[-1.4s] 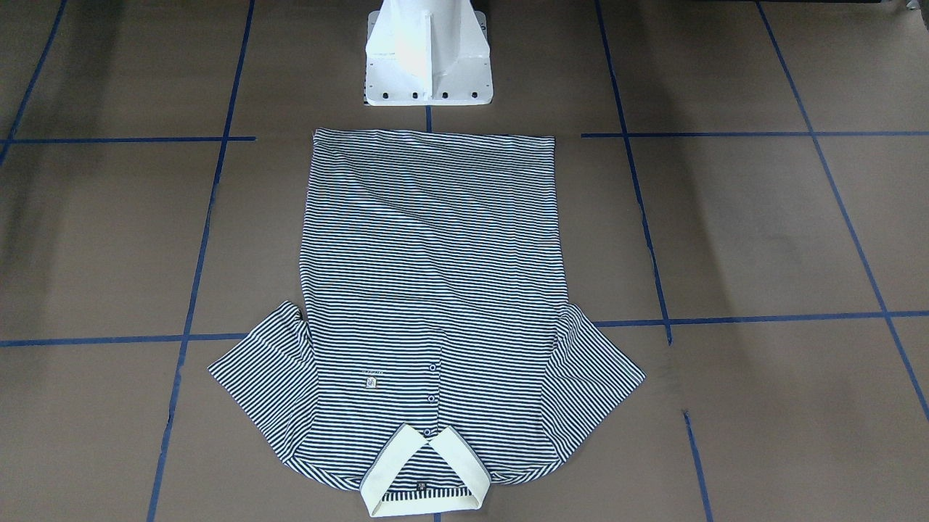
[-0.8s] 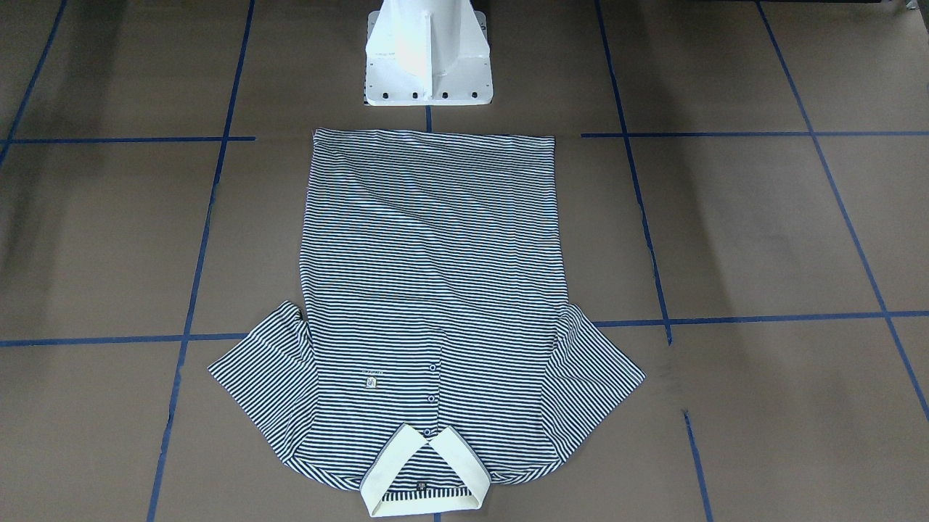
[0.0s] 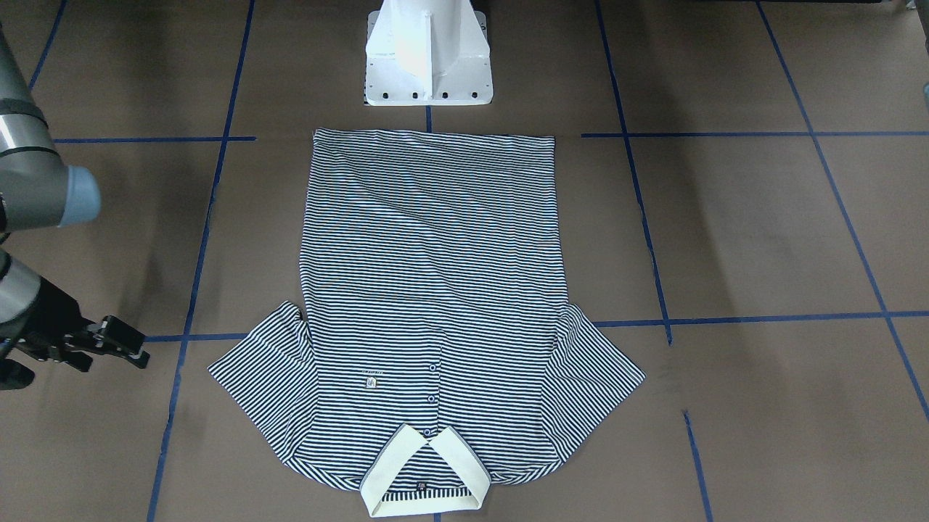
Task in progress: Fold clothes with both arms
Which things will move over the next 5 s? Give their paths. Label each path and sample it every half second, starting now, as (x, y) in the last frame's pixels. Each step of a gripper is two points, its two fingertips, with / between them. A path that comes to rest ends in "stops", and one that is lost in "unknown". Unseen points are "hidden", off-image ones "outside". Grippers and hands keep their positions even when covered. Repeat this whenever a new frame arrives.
robot's left gripper: outside outside outside outside outside outside outside outside (877, 307)/(823, 292) (755, 354)/(703, 343) (700, 376)/(650, 376)
robot's right gripper: (142, 362)/(88, 367) (218, 373)/(170, 370) (236, 371)/(194, 368) (227, 372)/(210, 371) (230, 371)/(230, 371) (329, 385)/(329, 385) (378, 401)/(378, 401) (379, 400)/(348, 394) (273, 382)/(227, 372) (213, 374)/(167, 367) (159, 367)/(111, 366)

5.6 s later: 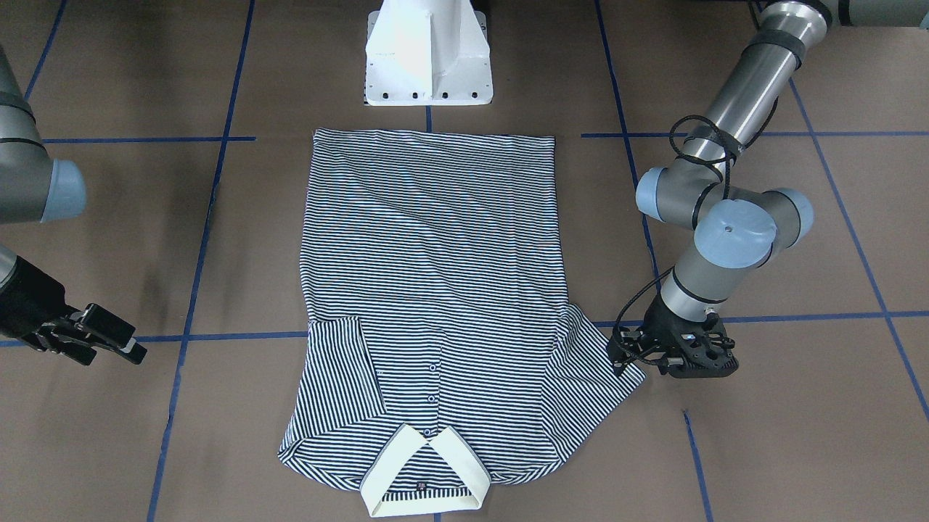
robot's left gripper: (659, 374)/(616, 374) (645, 377)/(618, 377) (617, 382)/(616, 382) (541, 376)/(540, 376) (501, 381)/(500, 381) (513, 391)/(495, 392) (546, 331)/(503, 327) (583, 299)/(541, 293) (589, 297)/(548, 292) stops
robot's right gripper: (143, 359)/(96, 361) (141, 359)/(94, 361) (138, 360)/(91, 361) (141, 359)/(94, 361) (143, 359)/(96, 360) (151, 361)/(104, 363) (245, 332)/(205, 325) (358, 214)/(319, 203) (350, 148)/(316, 135) (342, 142)/(313, 128) (332, 143)/(313, 134)

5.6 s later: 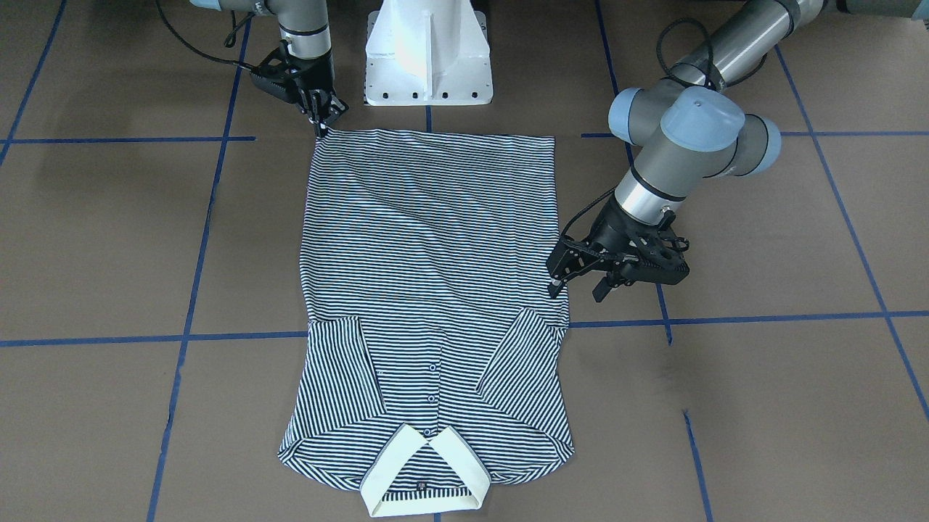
striped polo shirt: (431, 313) (431, 313) (431, 312) (431, 312) (431, 312) (431, 312) (431, 312) (431, 311) (430, 309) (431, 299) (434, 273)
robot's left gripper: (594, 301)/(552, 296) (588, 207)/(549, 204) (558, 137)/(523, 141) (559, 135)/(527, 141) (552, 138)/(535, 141) (557, 139)/(539, 143) (556, 139)/(541, 143) (553, 140)/(541, 143) (543, 135)/(542, 135) (523, 81)/(522, 81) (518, 58)/(517, 58)
robot's right gripper: (323, 136)/(323, 136) (331, 121)/(330, 120) (330, 120)/(330, 119) (331, 119)/(330, 119) (331, 119)/(331, 119) (332, 119)/(331, 119) (332, 120)/(331, 119) (331, 120)/(331, 120) (331, 120)/(330, 120) (320, 105)/(320, 105) (303, 102)/(302, 102)

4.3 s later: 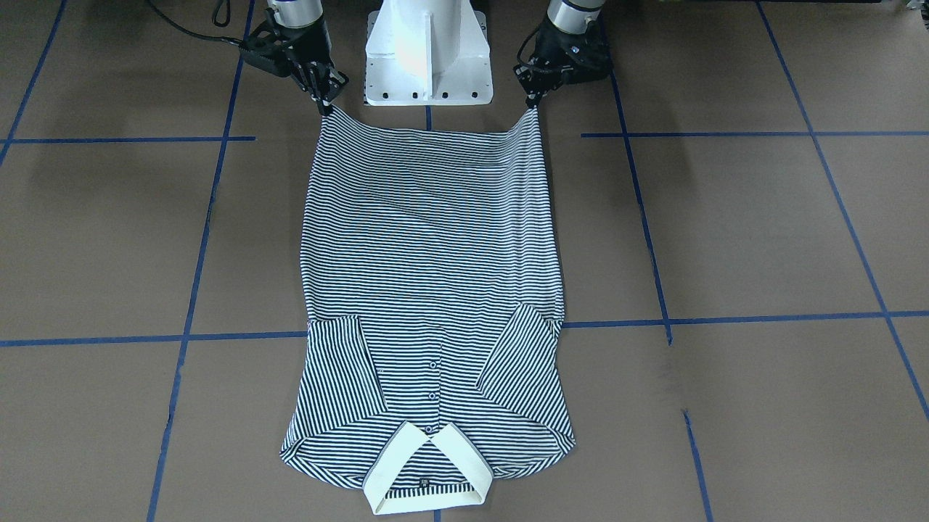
striped polo shirt: (430, 307) (433, 281) (437, 274) (440, 306) (441, 321) stops
robot's left gripper: (531, 110)/(530, 110) (515, 49)/(515, 49) (529, 112)/(529, 112) (557, 249)/(557, 249) (590, 339)/(590, 339) (589, 363)/(587, 363) (602, 359)/(585, 361) (601, 345)/(582, 347) stops
robot's right gripper: (328, 114)/(327, 114) (307, 91)/(306, 91) (303, 167)/(302, 167) (289, 305)/(289, 304) (295, 406)/(294, 405) (314, 422)/(305, 416) (315, 411)/(291, 398) (318, 313)/(289, 300) (322, 267)/(295, 254) stops

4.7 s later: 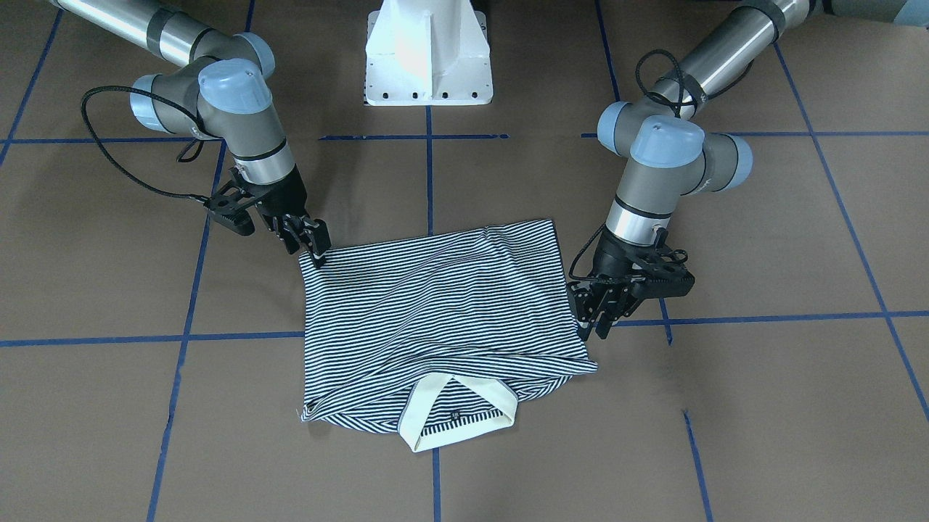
striped polo shirt: (441, 328) (431, 319) (420, 310) (403, 289) (363, 229) (363, 229) (363, 229) (363, 229) (363, 229) (371, 234) (396, 247)
robot's left gripper: (599, 339)/(581, 341) (600, 340)/(582, 342) (602, 340)/(584, 342) (597, 339)/(579, 340) (544, 276)/(519, 273) (508, 185)/(470, 181) (517, 178)/(487, 186) (527, 191)/(501, 200) (523, 196)/(500, 204) (512, 200)/(494, 207) (506, 206)/(505, 206)
robot's right gripper: (321, 266)/(296, 253) (317, 267)/(297, 256) (312, 259)/(311, 258) (277, 191)/(276, 191) (290, 102)/(288, 101) (300, 98)/(269, 85) (301, 155)/(263, 141) (313, 198)/(274, 184) (317, 210)/(278, 196) stops

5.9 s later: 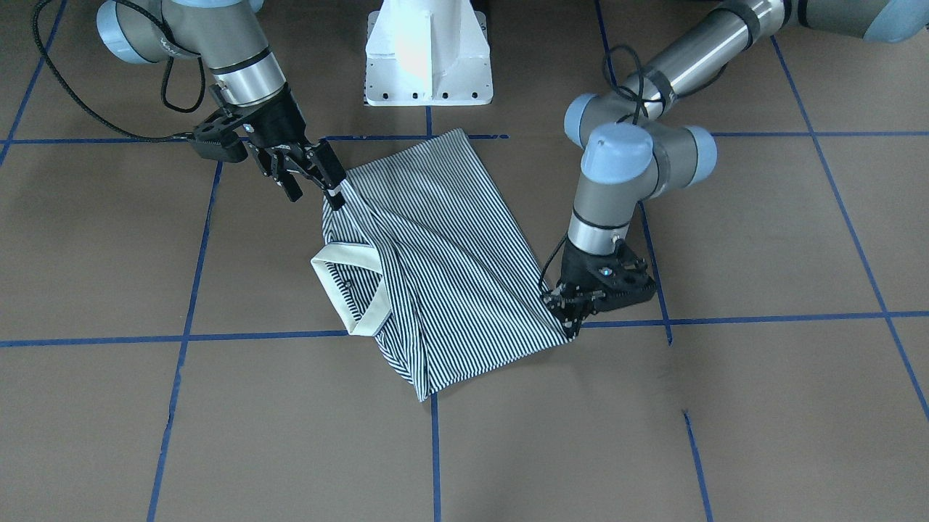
striped polo shirt: (438, 271) (449, 284) (460, 298) (471, 311) stops
robot's left gripper: (569, 331)/(568, 331) (579, 416)/(578, 416) (611, 403)/(593, 405) (649, 394)/(612, 399) (634, 384)/(597, 387) (628, 380)/(592, 384) (629, 373)/(593, 376) (623, 347)/(589, 348) (556, 226)/(531, 229) (542, 183)/(519, 191) (546, 182)/(527, 190)
robot's right gripper: (339, 208)/(300, 200) (354, 202)/(314, 197) (385, 217)/(344, 210) (413, 218)/(378, 208) (416, 205)/(389, 194) (412, 203)/(388, 191) (403, 201)/(400, 199) (405, 198)/(404, 198) (402, 187)/(401, 186) stops

